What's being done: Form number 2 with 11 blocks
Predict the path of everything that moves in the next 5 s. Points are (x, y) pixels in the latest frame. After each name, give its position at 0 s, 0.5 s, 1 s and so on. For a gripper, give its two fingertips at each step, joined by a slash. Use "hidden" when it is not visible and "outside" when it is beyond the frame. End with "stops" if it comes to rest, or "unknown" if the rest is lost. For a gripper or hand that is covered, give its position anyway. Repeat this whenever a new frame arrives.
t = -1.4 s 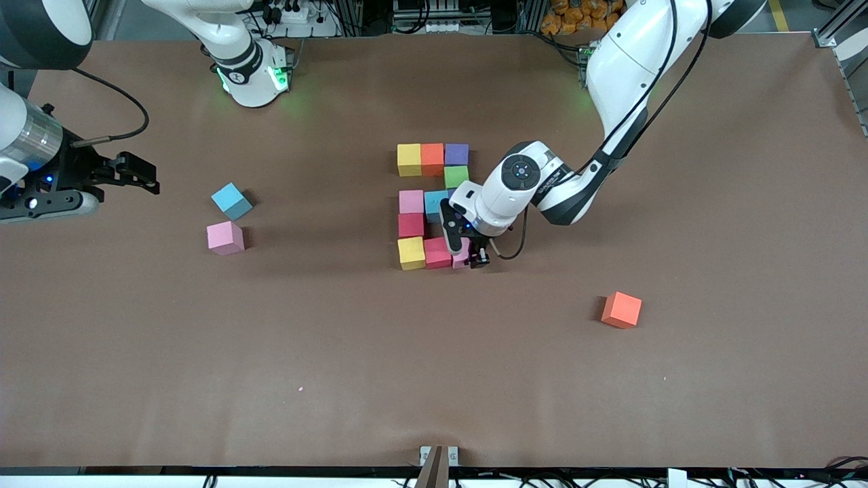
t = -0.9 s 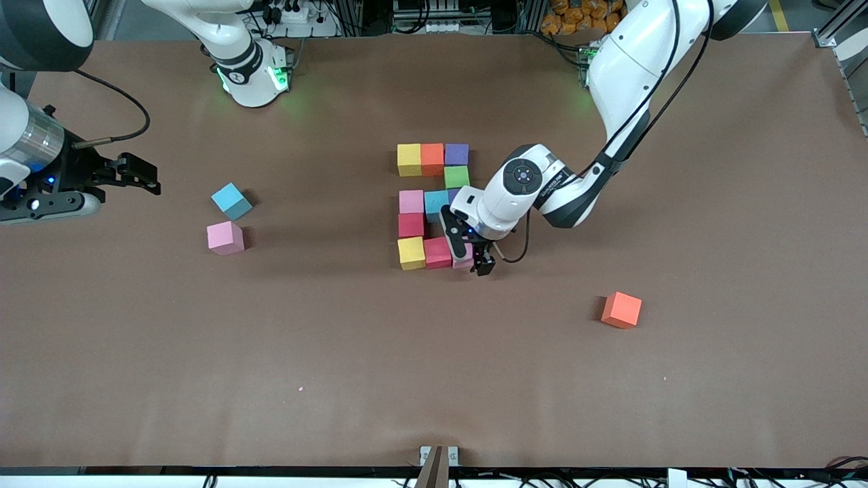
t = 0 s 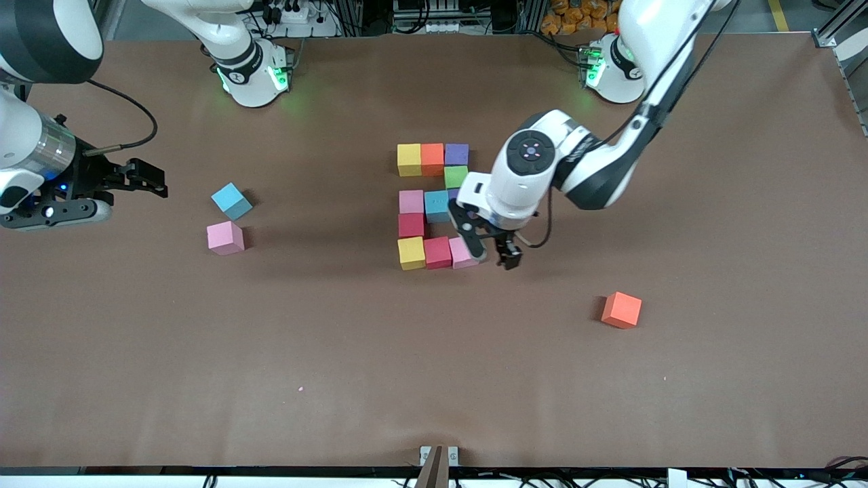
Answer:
robot's left gripper: (484, 229)/(503, 263) (559, 251)/(591, 283) (629, 259)/(675, 286) (674, 262)/(729, 282) (673, 246)/(732, 251) (686, 226)/(744, 225) (697, 207)/(751, 200) (700, 204)/(755, 198) (702, 202)/(756, 196) (690, 192)/(746, 188) (707, 180)/(764, 175)
robot's right gripper: (116, 201)/(165, 193) (116, 201)/(165, 193) (116, 201)/(165, 194) (116, 201)/(165, 194) (115, 201)/(165, 193) (116, 200)/(165, 192) (114, 199)/(164, 192) (100, 190)/(151, 183) (83, 176)/(137, 169) stops

